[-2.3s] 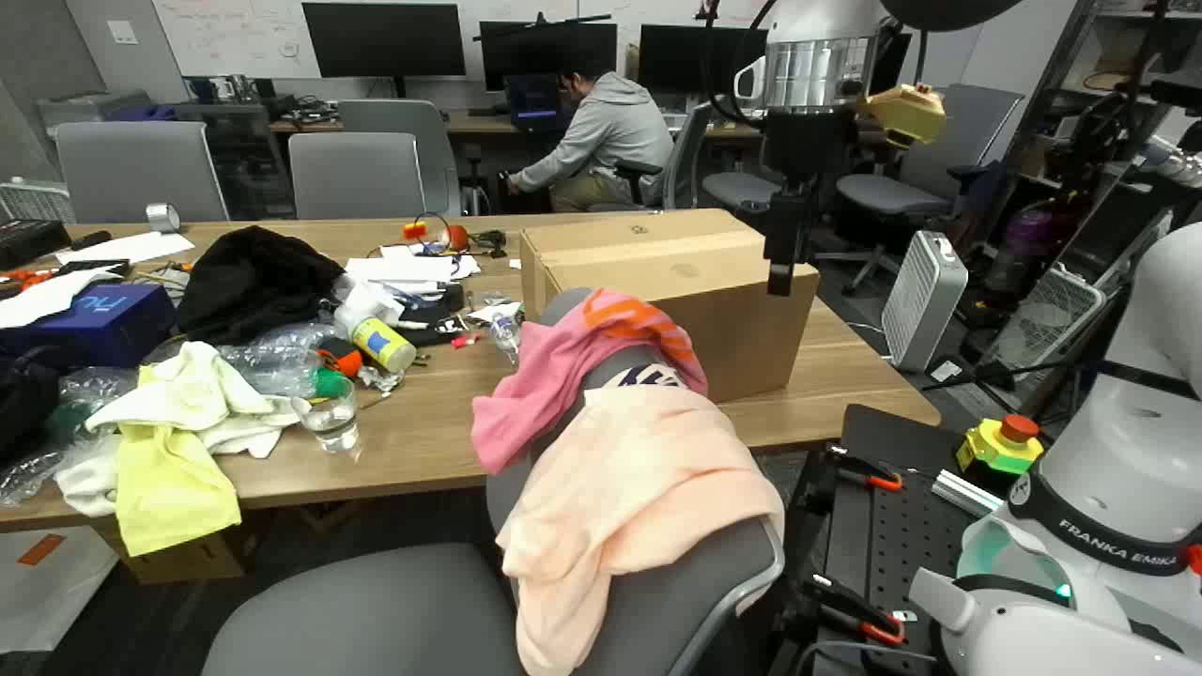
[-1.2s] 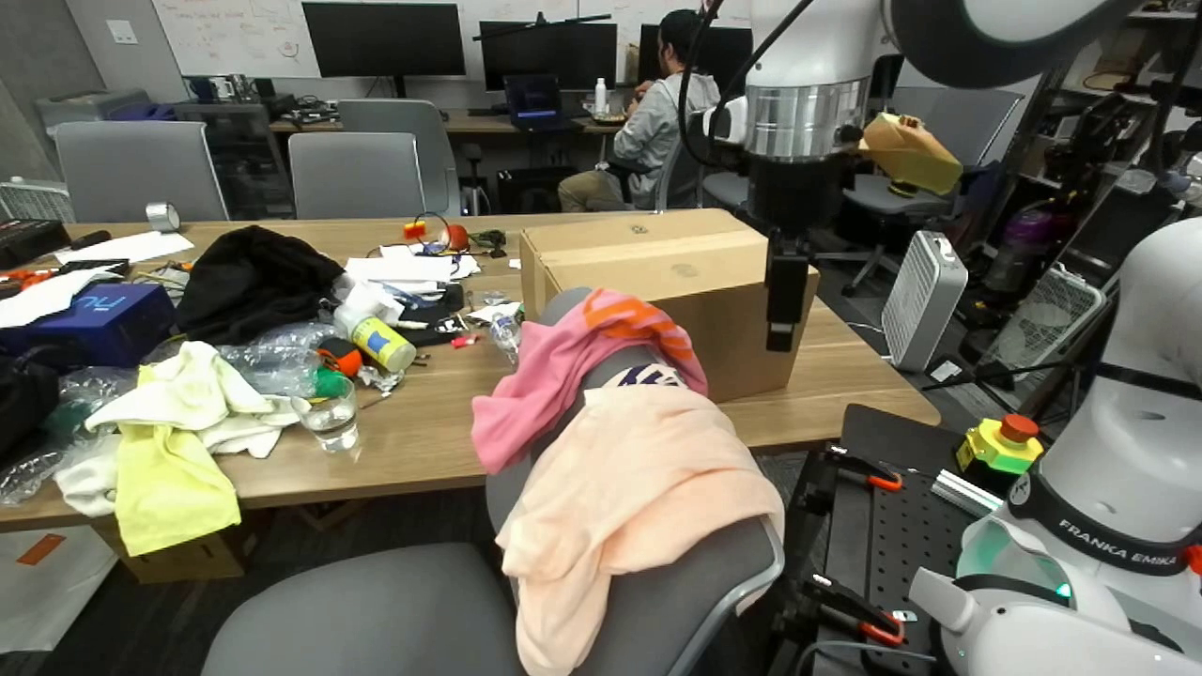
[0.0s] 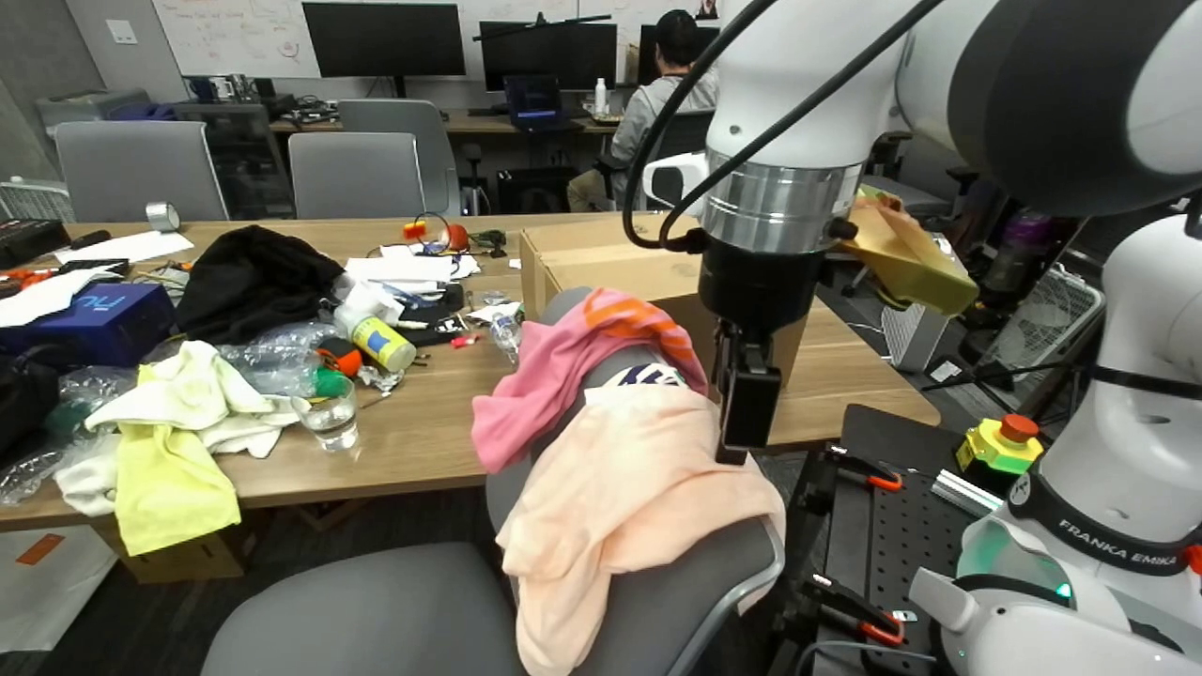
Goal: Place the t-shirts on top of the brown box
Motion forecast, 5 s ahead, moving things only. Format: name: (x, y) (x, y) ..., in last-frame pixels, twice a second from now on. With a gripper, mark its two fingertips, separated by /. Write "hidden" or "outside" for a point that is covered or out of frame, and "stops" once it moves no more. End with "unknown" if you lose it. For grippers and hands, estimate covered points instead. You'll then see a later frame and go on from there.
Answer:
peach t-shirt: (627, 499) (627, 499) (630, 501) (635, 503) (634, 496) (637, 440) (628, 340) (602, 286) (587, 239) (594, 196) (623, 165)
gripper: (721, 383)/(728, 455) (722, 409)/(735, 489) (722, 421)/(733, 499) (717, 440)/(721, 475) (718, 434)/(719, 448) (703, 323)/(702, 334) (671, 214)/(667, 221) (644, 143)/(638, 147) (627, 118)/(618, 121) (629, 98)/(619, 100) (649, 77)/(639, 78)

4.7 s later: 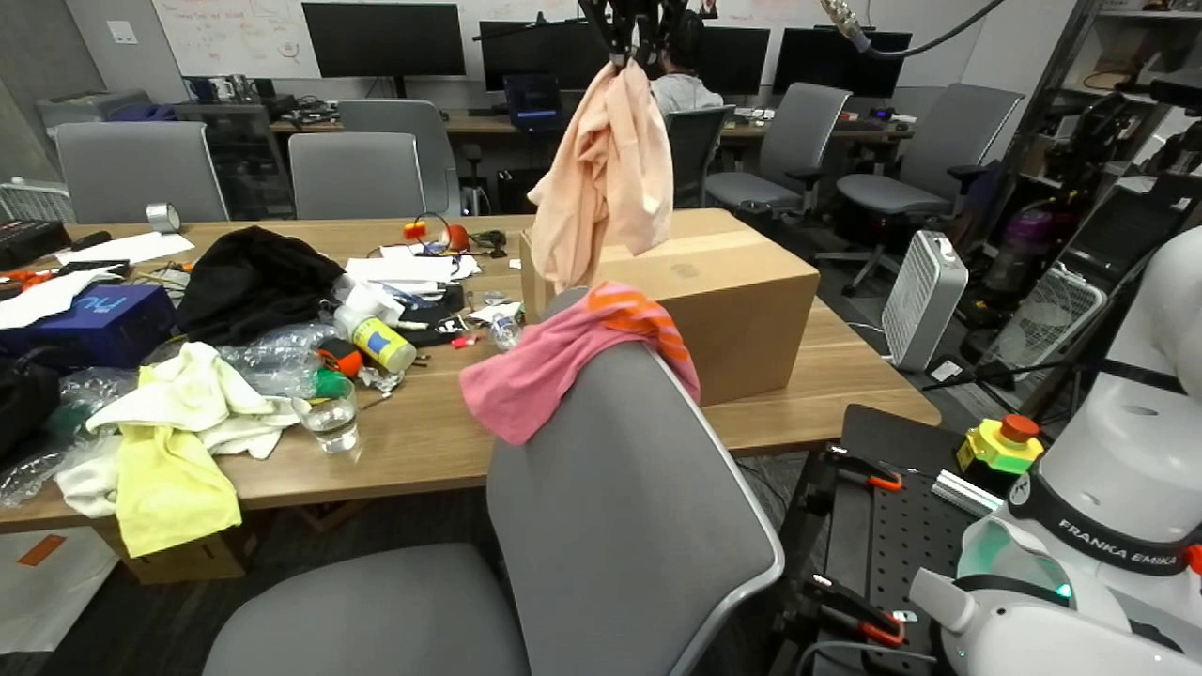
peach t-shirt: (605, 175) (638, 157) (663, 161) (672, 235) stops
gripper: (637, 85)/(626, 86) (662, 72)/(651, 74) (689, 71)/(672, 73) (697, 82)/(648, 93) (684, 120)/(628, 145) (718, 176)/(673, 219) (735, 281)/(720, 350) (720, 326)/(720, 408) (674, 310)/(666, 388) (629, 270)/(612, 342) (618, 255)/(596, 324)

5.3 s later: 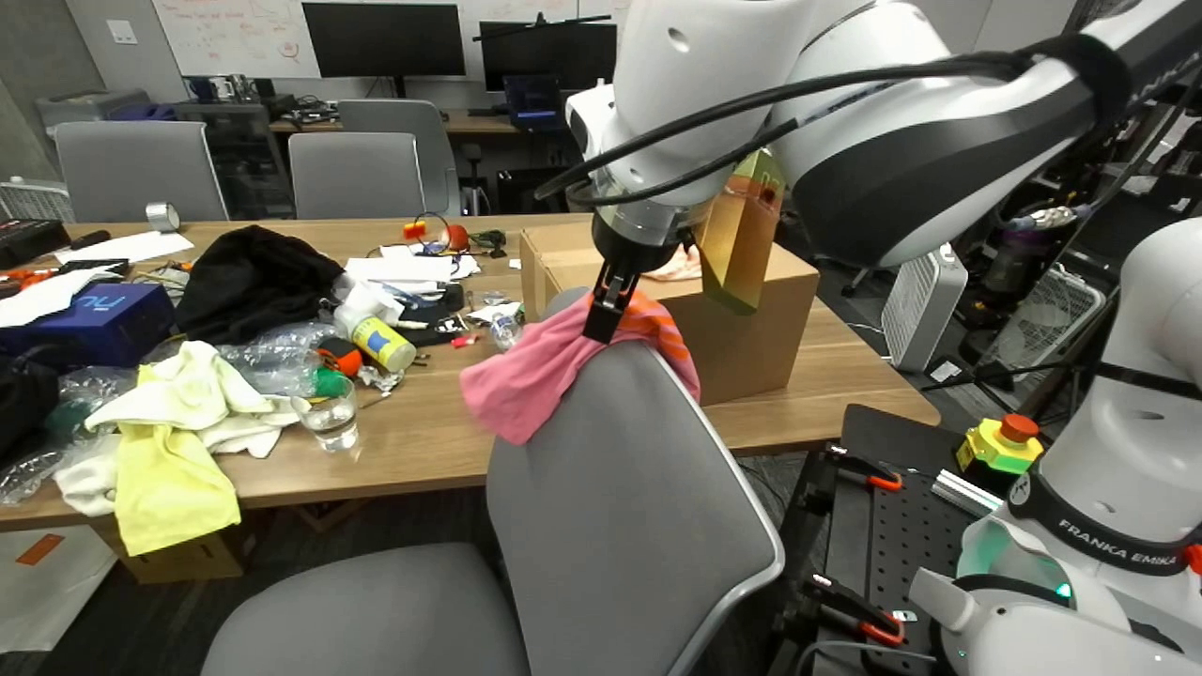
pink t-shirt with orange print: (571, 357) (570, 359) (565, 361) (564, 346) (562, 274) (569, 221) (617, 189) (641, 172) (650, 179) (652, 213) (654, 248)
gripper: (620, 261)/(596, 329) (623, 274)/(602, 330) (618, 293)/(611, 312) (615, 287)/(612, 293) (592, 196)/(588, 201) (601, 146)/(596, 150) (652, 124)/(647, 127) (685, 90)/(679, 92) (695, 104)/(668, 113) (706, 111)/(650, 132) (697, 156)/(646, 183)

